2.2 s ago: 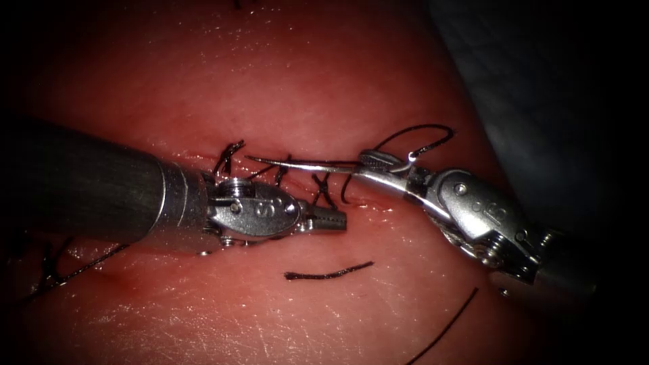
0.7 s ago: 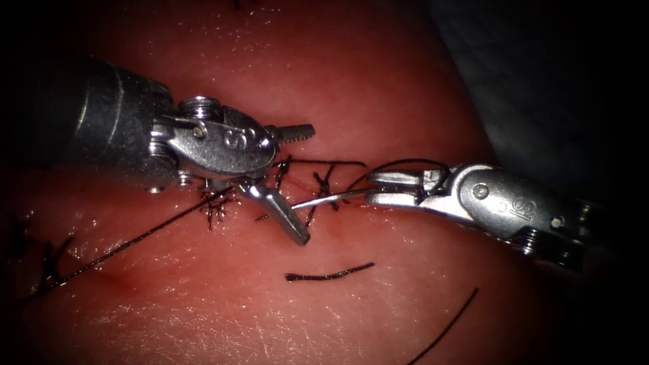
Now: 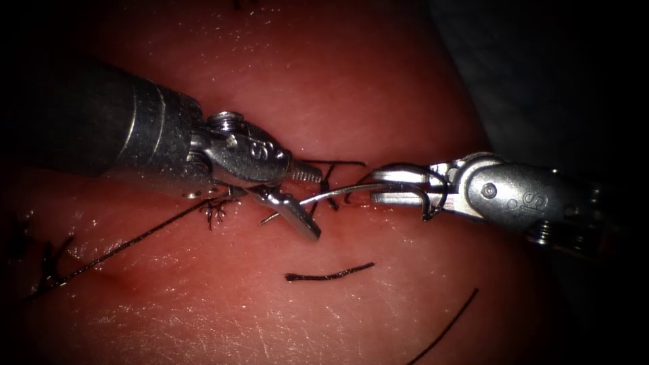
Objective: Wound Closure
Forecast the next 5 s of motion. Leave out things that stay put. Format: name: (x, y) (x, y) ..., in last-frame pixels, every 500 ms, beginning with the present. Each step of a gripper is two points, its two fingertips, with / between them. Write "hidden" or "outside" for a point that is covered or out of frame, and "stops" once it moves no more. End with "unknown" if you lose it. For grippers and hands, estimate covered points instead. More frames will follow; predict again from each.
curved suture needle: (350, 190) (339, 191) (351, 219) (367, 219) (382, 211) (398, 203) (399, 201) (400, 202) (404, 204) (421, 204) (435, 238)
black suture thread: (337, 169) (323, 169) (317, 170) (327, 168) (340, 165) (353, 162) (353, 162) (353, 162) (355, 163) (359, 160) (347, 154)
left gripper: (321, 177)/(318, 236) (324, 203)/(320, 225) (342, 247)/(341, 259) (363, 250)/(363, 261) (384, 242)/(386, 252) (405, 233)/(408, 242) (407, 231)/(411, 242) (408, 233)/(411, 243) (404, 232)/(415, 252) (375, 224)/(410, 287) (336, 241)/(352, 325)
right gripper: (372, 175)/(372, 197) (361, 181)/(361, 203) (373, 165)/(368, 228) (406, 158)/(389, 222) (443, 156)/(413, 207) (481, 153)/(437, 193) (462, 147)/(416, 189) (447, 138)/(404, 174) (424, 144)/(410, 157) (437, 141)/(425, 153) (427, 187)/(420, 200)

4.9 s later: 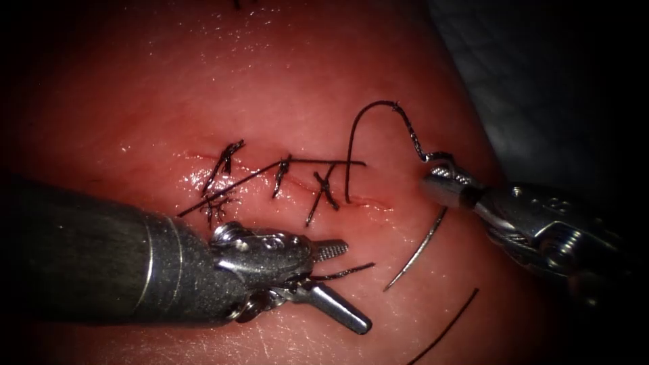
curved suture needle: (434, 225) (439, 288) (419, 276) (399, 264) (379, 251) (408, 230) (426, 228) (444, 227) (454, 219) (450, 227) (432, 229)
black suture thread: (350, 152) (337, 162) (338, 162) (339, 162) (340, 162) (351, 162) (362, 171) (376, 177) (373, 176) (352, 172) (338, 170)
left gripper: (348, 246)/(369, 327) (291, 220)/(283, 314) (306, 223)/(300, 290) (321, 226)/(318, 265) (336, 229)/(336, 240) (339, 231)/(338, 242) (342, 212)/(341, 223) (351, 208)/(349, 219) (359, 208)/(357, 220) (350, 190)/(346, 201) (336, 187)/(332, 196)
right gripper: (430, 168)/(423, 181) (417, 260)/(411, 273) (395, 240)/(391, 255) (373, 220)/(371, 238) (351, 201)/(351, 220) (381, 175)/(383, 196) (405, 182)/(407, 203) (427, 181)/(429, 202) (437, 173)/(439, 193) (432, 179)/(435, 201) (415, 177)/(417, 198)

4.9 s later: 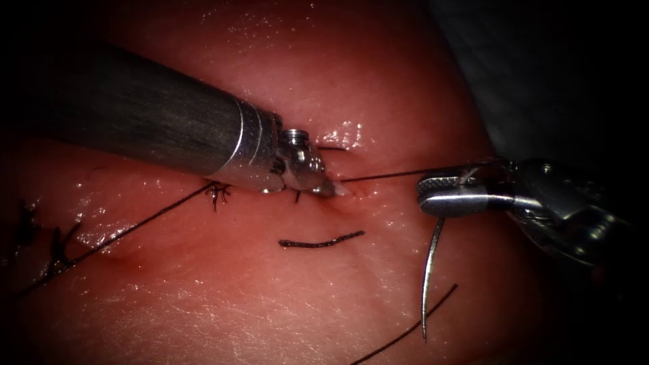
curved suture needle: (437, 233) (414, 210) (414, 174) (393, 172) (359, 181) (358, 193) (355, 206) (359, 211) (371, 210) (378, 194) (378, 170)
black suture thread: (340, 170) (330, 170) (345, 177) (337, 177) (322, 171) (323, 174) (326, 177) (331, 177) (337, 174) (341, 168) (343, 162)
left gripper: (338, 187)/(334, 196) (332, 191)/(327, 200) (332, 208)/(324, 217) (329, 213)/(321, 224) (326, 214)/(319, 226) (327, 216)/(320, 229) (326, 216)/(321, 234) (319, 212)/(316, 245) (327, 229)/(325, 252) (331, 250)/(328, 263) (326, 266)/(323, 278)
right gripper: (418, 184)/(421, 204) (402, 153)/(402, 176) (403, 124)/(399, 146) (380, 125)/(374, 147) (347, 132)/(341, 155) (345, 145)/(340, 167) (344, 158)/(339, 179) (348, 166)/(344, 186) (358, 168)/(352, 186) (365, 153)/(360, 172) (369, 130)/(364, 150)

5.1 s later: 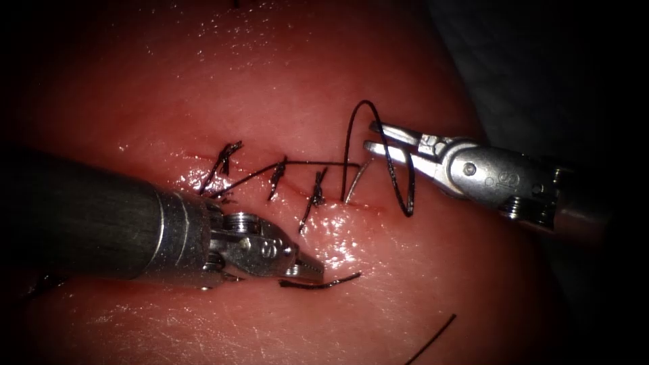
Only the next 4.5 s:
curved suture needle: (378, 165) (376, 164) (372, 164) (367, 172) (358, 185) (351, 189) (344, 194) (340, 199) (336, 218) (332, 245)
black suture thread: (344, 160) (342, 159) (340, 156) (335, 150) (331, 143) (324, 148) (316, 153) (301, 158) (291, 165) (291, 178)
left gripper: (324, 269)/(321, 281) (323, 269)/(320, 281) (324, 270)/(321, 282) (322, 271)/(319, 282) (321, 274)/(318, 286) (321, 278)/(318, 289) (321, 282)/(317, 293) (319, 286)/(315, 296) (315, 291)/(311, 302) (313, 289)/(309, 300)
right gripper: (370, 126)/(365, 146) (365, 129)/(360, 149) (361, 130)/(357, 148) (358, 130)/(355, 146) (354, 133)/(351, 147) (342, 142)/(339, 155) (331, 153)/(328, 165) (320, 169)/(317, 180) (314, 191)/(311, 201) (312, 216)/(309, 226)

